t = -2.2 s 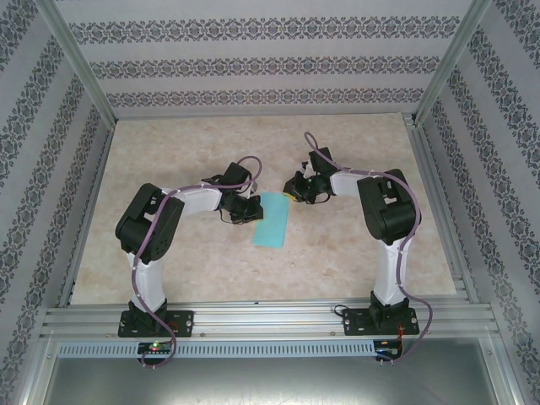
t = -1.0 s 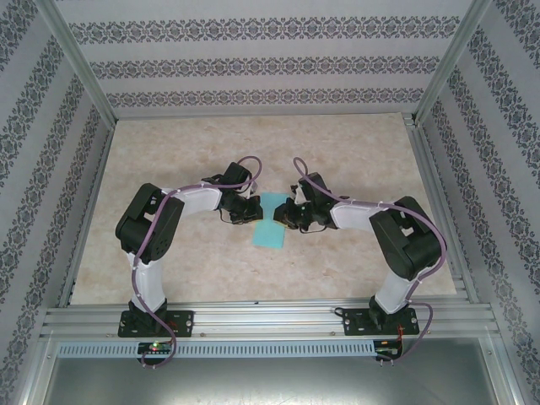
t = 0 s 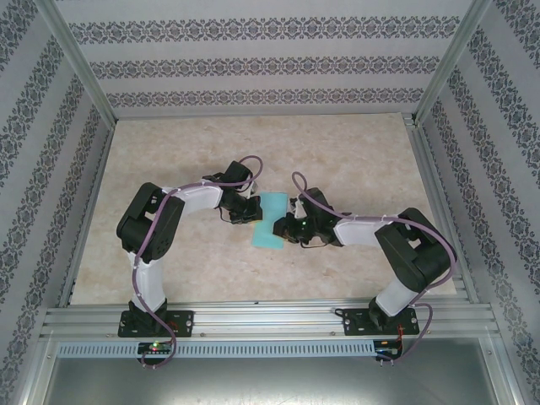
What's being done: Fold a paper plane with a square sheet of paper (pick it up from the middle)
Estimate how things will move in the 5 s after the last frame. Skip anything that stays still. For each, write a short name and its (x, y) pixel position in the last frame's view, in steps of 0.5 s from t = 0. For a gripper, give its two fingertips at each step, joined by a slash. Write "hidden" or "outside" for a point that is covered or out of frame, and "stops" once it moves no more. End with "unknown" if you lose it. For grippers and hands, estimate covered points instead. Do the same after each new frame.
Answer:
robot's left gripper: (260, 220)/(261, 220) (260, 221)/(261, 220) (260, 221)/(261, 220) (260, 221)/(261, 220) (260, 221)/(261, 221) (260, 221)/(261, 221) (260, 221)/(261, 221) (260, 221)/(261, 221) (258, 222)/(261, 221) (247, 223)/(258, 219) (250, 226)/(261, 221)
robot's right gripper: (272, 232)/(275, 234) (275, 241)/(277, 243) (274, 245)/(277, 246) (283, 209)/(286, 211) (278, 214)/(281, 217) (275, 197)/(278, 199) (279, 199)/(282, 201) (277, 191)/(280, 193) (278, 195)/(281, 198) (283, 198)/(289, 202) (277, 217)/(283, 220)

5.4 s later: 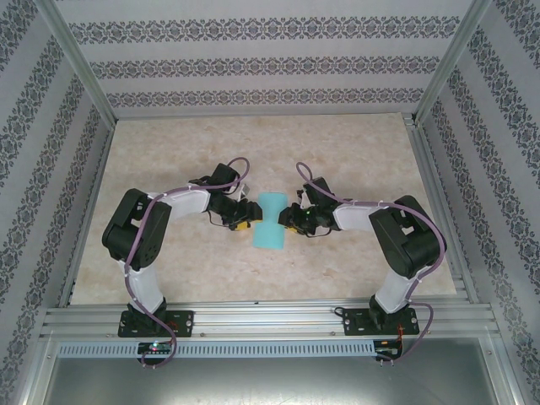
robot's left gripper: (250, 226)/(261, 221) (253, 224)/(264, 219) (256, 225)/(266, 220) (260, 223)/(267, 220) (263, 221)/(265, 220) (265, 217)/(266, 217) (264, 219)/(267, 217) (265, 219)/(268, 218) (263, 217)/(268, 215) (246, 221)/(255, 218) (258, 241)/(262, 240)
robot's right gripper: (279, 223)/(286, 227) (280, 223)/(286, 227) (280, 223)/(286, 227) (279, 223)/(286, 227) (280, 212)/(290, 215) (257, 244)/(274, 234) (249, 246)/(266, 234) (256, 244)/(268, 235) (268, 235)/(269, 234) (275, 231)/(275, 231) (281, 225)/(281, 225)

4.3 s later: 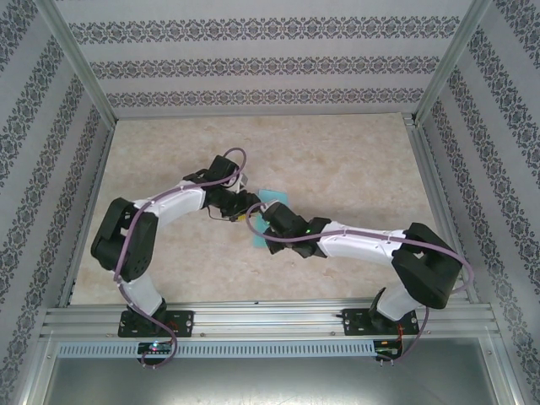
robot's left gripper: (251, 216)/(261, 212) (255, 233)/(261, 232) (258, 243)/(262, 242) (253, 239)/(256, 239) (246, 238)/(251, 237) stops
robot's right gripper: (272, 233)/(272, 233) (278, 227)/(278, 227) (282, 228)/(283, 228) (281, 229)/(282, 229) (276, 223)/(277, 223) (276, 226)/(277, 226) stops

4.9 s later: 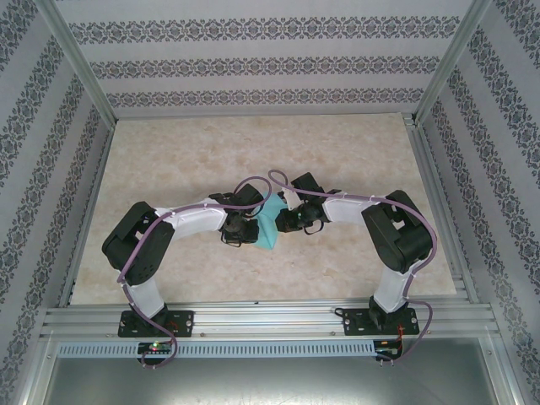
robot's left gripper: (248, 240)/(252, 240) (248, 240)/(252, 240) (249, 240)/(252, 240) (249, 240)/(252, 240) (249, 238)/(252, 238) (255, 218)/(258, 217) (265, 223)/(267, 221) stops
robot's right gripper: (278, 227)/(279, 227) (279, 228)/(280, 228) (278, 226)/(280, 226) (278, 227)/(279, 226) (277, 226)/(279, 226) (277, 226)/(278, 226) (277, 226)/(279, 226) (277, 226)/(279, 226) (276, 219)/(285, 219) (265, 231)/(266, 231) (264, 237)/(265, 237)

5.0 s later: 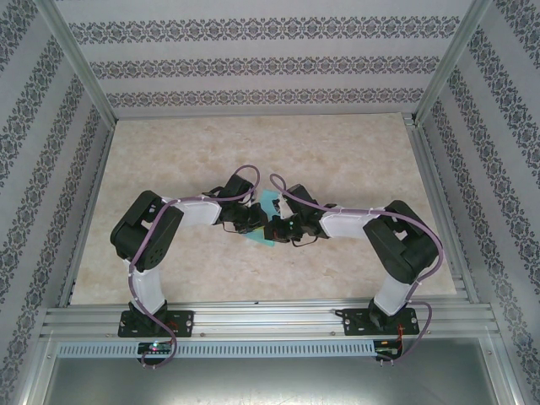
robot's left gripper: (265, 226)/(267, 225) (265, 226)/(267, 225) (265, 226)/(267, 225) (266, 227)/(268, 226) (266, 227)/(268, 226) (266, 227)/(268, 226) (266, 227)/(269, 226) (266, 227)/(270, 225) (260, 222)/(264, 221) (251, 211)/(255, 209) (258, 208)/(262, 206)
robot's right gripper: (264, 237)/(265, 237) (266, 241)/(267, 241) (267, 242)/(269, 243) (270, 245)/(272, 246) (275, 250)/(276, 251) (269, 236)/(271, 237) (269, 243)/(270, 243) stops

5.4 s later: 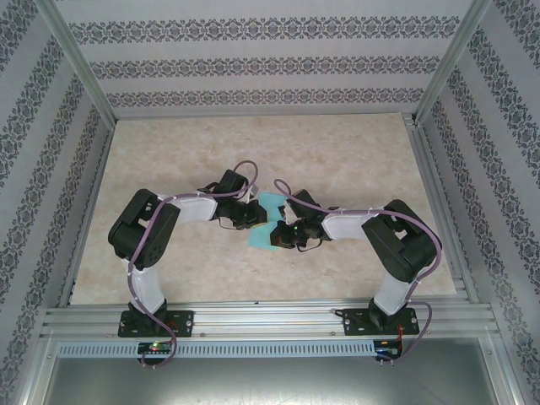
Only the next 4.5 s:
robot's left gripper: (265, 223)/(268, 221) (263, 224)/(265, 223) (263, 224)/(265, 223) (263, 224)/(265, 223) (263, 224)/(265, 223) (264, 224)/(265, 223) (263, 224)/(267, 222) (267, 234)/(270, 233) (267, 236)/(270, 235) (257, 224)/(260, 223)

